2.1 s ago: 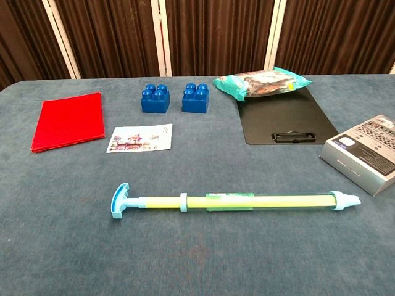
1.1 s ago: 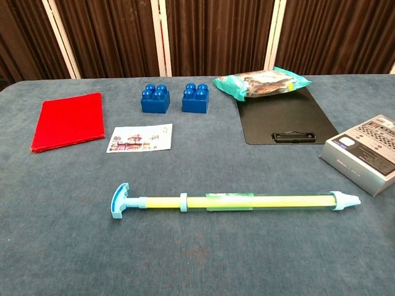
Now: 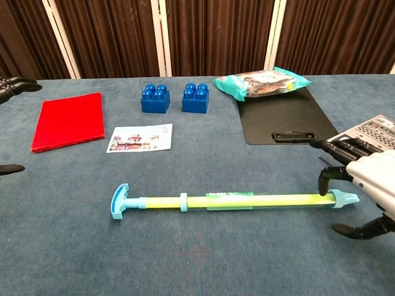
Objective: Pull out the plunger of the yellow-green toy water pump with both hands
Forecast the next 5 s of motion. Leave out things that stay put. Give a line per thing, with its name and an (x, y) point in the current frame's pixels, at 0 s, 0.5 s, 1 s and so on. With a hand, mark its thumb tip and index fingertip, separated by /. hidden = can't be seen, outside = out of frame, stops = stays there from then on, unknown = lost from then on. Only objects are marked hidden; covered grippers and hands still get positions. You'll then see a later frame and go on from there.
yellow-green toy water pump: (235, 200) (235, 200) (236, 200) (239, 198) (239, 198) (236, 195) (238, 188) (241, 181) (248, 170) (259, 150) (264, 140)
left robot hand: (24, 168)/(41, 88) (22, 162)/(36, 84) (25, 160)/(38, 83) (33, 163)/(45, 94) (66, 172)/(77, 127) (123, 174)/(127, 148) (138, 186)/(140, 162) (144, 198)/(143, 175) (142, 186)/(147, 176) (138, 170)/(145, 154) (130, 162)/(136, 147)
right robot hand: (333, 227)/(323, 194) (316, 216)/(309, 191) (306, 213)/(301, 190) (306, 212)/(306, 192) (306, 213)/(306, 192) (303, 208)/(303, 188) (304, 200)/(304, 179) (304, 192)/(305, 172) (313, 181)/(314, 160) (328, 160)/(329, 138) (347, 146)/(351, 124)

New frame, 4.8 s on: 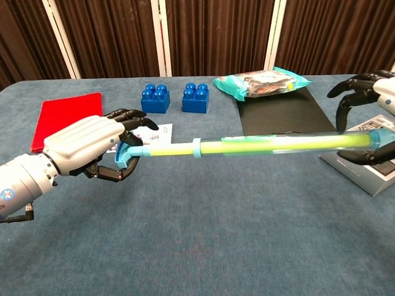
yellow-green toy water pump: (262, 144) (267, 132) (270, 121) (273, 106) (273, 94) (273, 86) (275, 86) (264, 119) (250, 154) (237, 184) (237, 196)
left robot hand: (135, 162)/(141, 148) (122, 161)/(128, 146) (111, 159)/(117, 143) (91, 155)/(100, 137) (71, 152)/(81, 133) (58, 150)/(68, 130) (63, 147)/(74, 127) (60, 155)/(70, 147) (61, 161)/(75, 156) (69, 165)/(88, 128) (73, 167)/(93, 93)
right robot hand: (338, 153)/(341, 131) (362, 135)/(366, 114) (381, 116)/(385, 96) outside outside outside outside outside outside outside outside

